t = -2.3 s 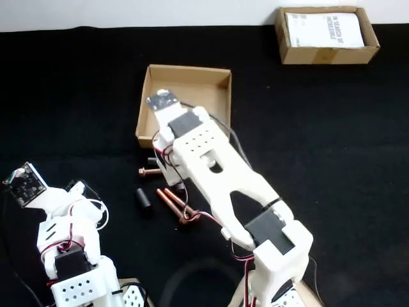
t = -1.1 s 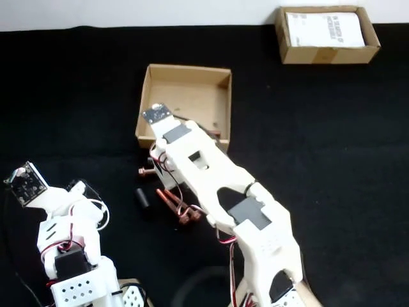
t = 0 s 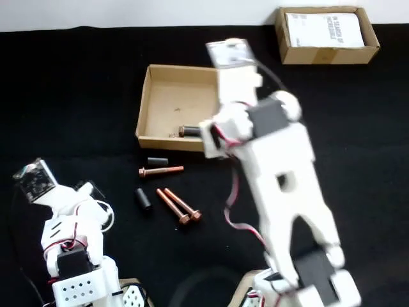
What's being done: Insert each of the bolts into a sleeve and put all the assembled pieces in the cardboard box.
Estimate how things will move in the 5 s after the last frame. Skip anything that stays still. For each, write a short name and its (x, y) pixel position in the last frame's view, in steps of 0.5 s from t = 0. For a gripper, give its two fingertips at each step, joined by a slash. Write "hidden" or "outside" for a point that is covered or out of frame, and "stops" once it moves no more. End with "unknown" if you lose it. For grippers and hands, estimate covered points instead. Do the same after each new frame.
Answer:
copper bolt: (160, 171) (160, 171) (160, 171) (160, 171) (160, 171) (160, 173) (160, 176) (160, 179) stops
left gripper: (81, 183)/(88, 180) (97, 174)/(105, 171) (113, 169)/(123, 166) (126, 173)/(140, 169) (139, 176)/(157, 173) (146, 178)/(164, 175) (148, 179)/(166, 176) (151, 180)/(167, 177) (151, 172)/(165, 169) (151, 162)/(161, 160) (149, 171)/(160, 169)
right gripper: (226, 151)/(236, 148) (266, 173)/(277, 172) (290, 186)/(301, 186) stops

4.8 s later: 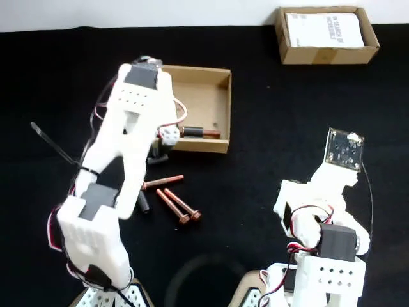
black sleeve: (158, 159) hidden hidden (160, 149) hidden hidden hidden hidden (161, 146) stops
black sleeve: (143, 202) (143, 202) (125, 209) (119, 212) hidden hidden hidden hidden hidden (119, 212) (119, 212)
copper bolt: (161, 182) (161, 182) (161, 175) (160, 160) (159, 157) (159, 158) (158, 159) (154, 159) (150, 159) stops
left gripper: (151, 155)/(159, 154) (146, 194)/(162, 191) (146, 186)/(155, 183) (144, 163)/(152, 161) (142, 159)/(158, 157) (141, 161)/(166, 159) (140, 162)/(172, 160) (140, 160)/(167, 159) (140, 157)/(162, 158) (134, 153)/(157, 155) (134, 153)/(157, 154)

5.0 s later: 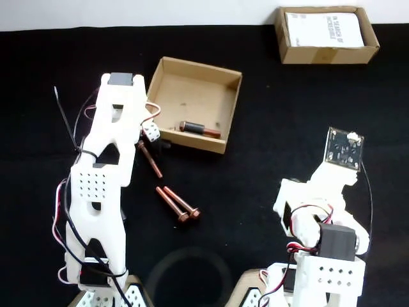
black sleeve: hidden hidden (300, 153) (279, 181) (265, 162) (256, 147) (250, 147) (251, 147) (252, 148) hidden (253, 148)
copper bolt: (150, 159) (150, 157) (142, 114) (178, 86) (179, 96) (204, 103) (244, 104) (251, 112) (252, 129) (252, 144) (253, 149)
left gripper: (134, 153)/(157, 154) (142, 152)/(151, 150) (134, 104)/(142, 102) (169, 67)/(180, 65) (169, 77)/(182, 77) (197, 88)/(210, 90) (238, 91)/(251, 96) (246, 101)/(259, 106) (247, 121)/(260, 126) (231, 140)/(244, 146) (193, 152)/(209, 160)
right gripper: (291, 182)/(302, 182) (291, 182)/(302, 182) (289, 151)/(307, 155) (268, 179)/(288, 179) (253, 159)/(272, 158) (245, 144)/(264, 143) (239, 145)/(258, 143) (240, 145)/(258, 144) stops

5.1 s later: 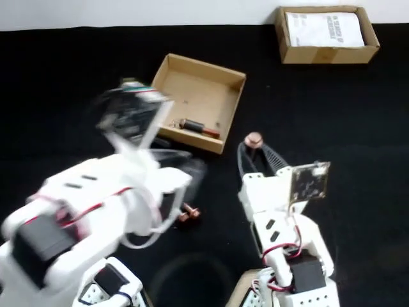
black sleeve: (253, 148) hidden hidden hidden hidden hidden (194, 116) (194, 116) hidden hidden (194, 116)
black sleeve: (161, 142) (161, 142) (161, 142) (161, 142) (161, 142) hidden hidden hidden hidden hidden (251, 27)
copper bolt: (253, 150) hidden hidden hidden hidden (194, 116) stops
left gripper: (185, 154)/(202, 163) (147, 155)/(159, 160) (109, 156)/(116, 157) (102, 170)/(109, 170) (99, 172)/(106, 172) (88, 178)/(95, 178) (85, 180)/(92, 179) stops
right gripper: (242, 145)/(261, 144) (225, 107)/(241, 105) (208, 69)/(220, 66) (197, 107)/(209, 103) (174, 124)/(189, 118) (153, 155)/(168, 144) (156, 151)/(166, 137) (157, 149)/(163, 137) (157, 135)/(162, 126) (186, 89)/(198, 82) (236, 25)/(259, 22)

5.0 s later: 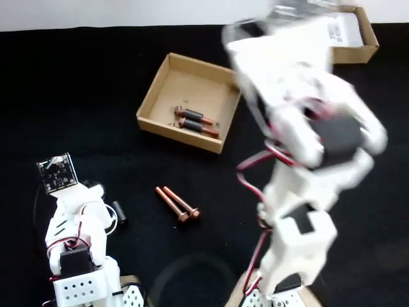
black sleeve: (251, 27) hidden hidden hidden hidden hidden hidden hidden hidden hidden (363, 159)
copper bolt: (173, 205) (173, 205) (173, 205) (173, 205) (173, 205) (173, 205) (173, 205) (173, 205) (170, 206) (165, 210) (165, 210)
left gripper: (86, 181)/(93, 180) (95, 197)/(103, 196) (97, 190)/(105, 190) (136, 194)/(144, 194) (173, 202)/(180, 205) (172, 208)/(174, 217) (182, 190)/(179, 205) (184, 190)/(177, 205) (185, 196)/(179, 208) (187, 198)/(185, 206) (204, 153)/(206, 160)
right gripper: (236, 25)/(259, 22) outside (408, 212)/(408, 221) (408, 195)/(408, 204) (408, 178)/(408, 189) (408, 181)/(408, 193) (408, 173)/(408, 184) (408, 171)/(408, 182) (408, 171)/(408, 182) (408, 171)/(408, 182) (366, 154)/(380, 163)

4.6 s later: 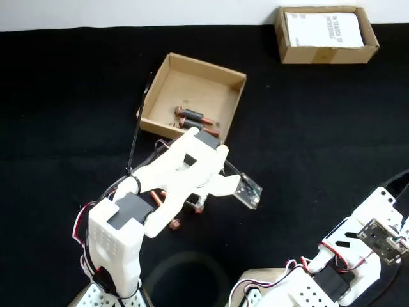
black sleeve: hidden (363, 159) (278, 169) (228, 174) (230, 172) (231, 170) (231, 171) (231, 171) (232, 167) (239, 165) (259, 154)
copper bolt: (183, 201) hidden hidden (226, 137) (230, 139) (232, 140) (230, 142) (231, 146) (231, 154) (238, 162) (259, 155)
left gripper: (187, 198)/(185, 206) (208, 141)/(212, 149) (214, 131)/(224, 137) (220, 126)/(232, 131) (224, 128)/(237, 133) (227, 129)/(239, 134) (224, 130)/(237, 135) (224, 136)/(238, 140) (223, 147)/(237, 151) (208, 157)/(231, 168) (169, 157)/(194, 165)
right gripper: (408, 171)/(408, 182) (355, 150)/(373, 158) (269, 165)/(285, 165) (219, 174)/(234, 168) (220, 171)/(236, 167) (222, 169)/(238, 165) (222, 169)/(238, 165) (222, 169)/(238, 166) (224, 165)/(240, 162) (230, 161)/(247, 159) (248, 148)/(268, 147)

